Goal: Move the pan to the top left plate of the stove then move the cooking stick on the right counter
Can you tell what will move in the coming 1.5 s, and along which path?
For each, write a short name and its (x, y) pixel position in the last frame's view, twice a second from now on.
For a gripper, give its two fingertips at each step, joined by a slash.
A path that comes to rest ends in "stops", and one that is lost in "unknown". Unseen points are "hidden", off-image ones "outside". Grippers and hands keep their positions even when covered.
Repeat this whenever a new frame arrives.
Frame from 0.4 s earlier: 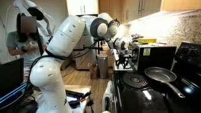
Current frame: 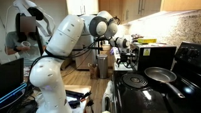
gripper: (127, 68)/(119, 67) (126, 68)/(118, 66) (127, 72)/(119, 69) (134, 75)/(125, 72)

